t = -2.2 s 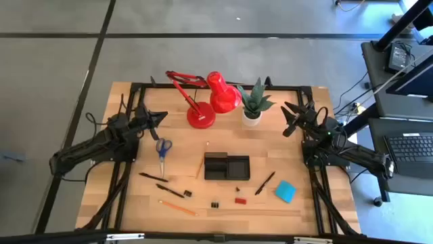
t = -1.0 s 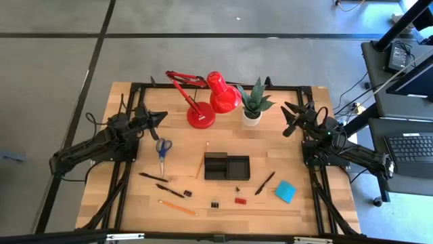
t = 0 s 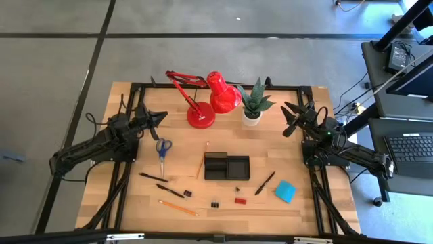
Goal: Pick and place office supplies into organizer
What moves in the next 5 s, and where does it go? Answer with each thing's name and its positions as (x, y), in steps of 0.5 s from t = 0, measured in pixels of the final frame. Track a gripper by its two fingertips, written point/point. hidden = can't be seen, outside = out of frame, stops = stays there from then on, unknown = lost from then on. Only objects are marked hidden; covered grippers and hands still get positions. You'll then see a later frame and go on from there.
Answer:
robot's left gripper: (168, 113)/(168, 113) (168, 113)/(168, 113) (168, 113)/(168, 113) (168, 113)/(168, 113) (167, 112)/(167, 112) (167, 112)/(167, 112) (166, 109)/(168, 113) (167, 111)/(170, 119) (168, 110)/(170, 118) (184, 116)/(187, 124) (166, 130)/(173, 134)

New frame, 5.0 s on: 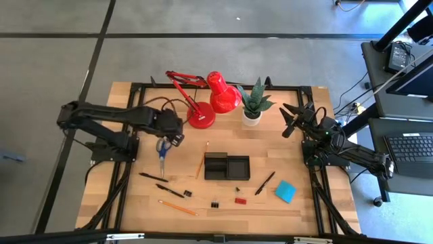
blue-handled scissors: (163, 155) (163, 155) (163, 155) (163, 155) (163, 155) (163, 155) (163, 156) (163, 156) (164, 153) (168, 151) (186, 147)
robot's left gripper: (166, 130)/(173, 134) (158, 136)/(165, 141) (158, 137)/(166, 140) (161, 143)/(168, 145) (162, 144)/(169, 146) (162, 144)/(169, 146) (165, 147)/(169, 149) (167, 144)/(170, 146) (167, 143)/(170, 145) (173, 140)/(175, 142) (194, 132)/(194, 135)

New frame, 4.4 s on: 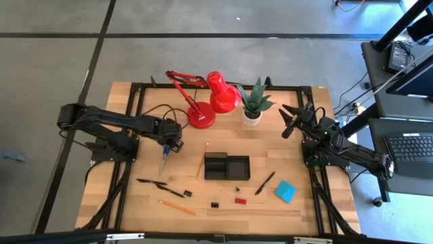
blue-handled scissors: (165, 151) (182, 148) (199, 145) (212, 144) (216, 148) (218, 155) stops
robot's left gripper: (171, 141)/(173, 142) (191, 135)/(191, 138) (209, 135)/(209, 139) (215, 137)/(215, 141) (220, 142)/(220, 146) (222, 149)/(221, 153) stops

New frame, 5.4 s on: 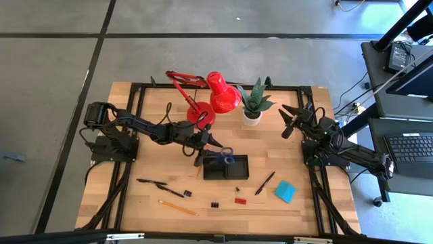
robot's left gripper: (223, 147)/(221, 154) (223, 146)/(221, 154) (214, 158)/(212, 166) (208, 165)/(206, 173) (203, 175)/(202, 184) (196, 192)/(194, 200) (188, 190)/(187, 198) (188, 191)/(187, 197) (188, 193)/(188, 196) (189, 192)/(189, 193) (203, 187)/(203, 188)

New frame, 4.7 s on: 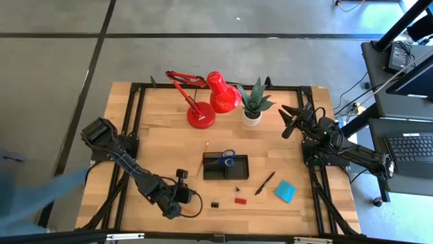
robot's left gripper: (194, 191)/(194, 191) (209, 181)/(209, 181) (214, 174)/(214, 174) (212, 173)/(212, 173) (211, 172)/(211, 172) (211, 172)/(211, 172) (211, 172)/(210, 175) (209, 172)/(208, 176) (210, 170)/(209, 176) (217, 178)/(217, 184) (218, 189)/(217, 194)

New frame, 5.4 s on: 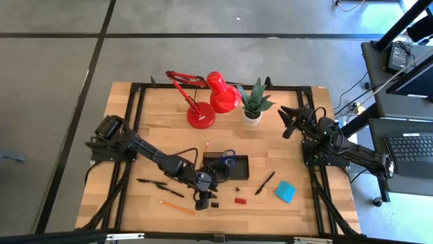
robot's left gripper: (218, 192)/(217, 198) (218, 200)/(217, 205) (217, 199)/(216, 204) (217, 199)/(217, 205) (217, 201)/(216, 206) (217, 204)/(217, 204) (218, 200)/(218, 200) (216, 178)/(216, 178) (215, 171)/(215, 171) stops

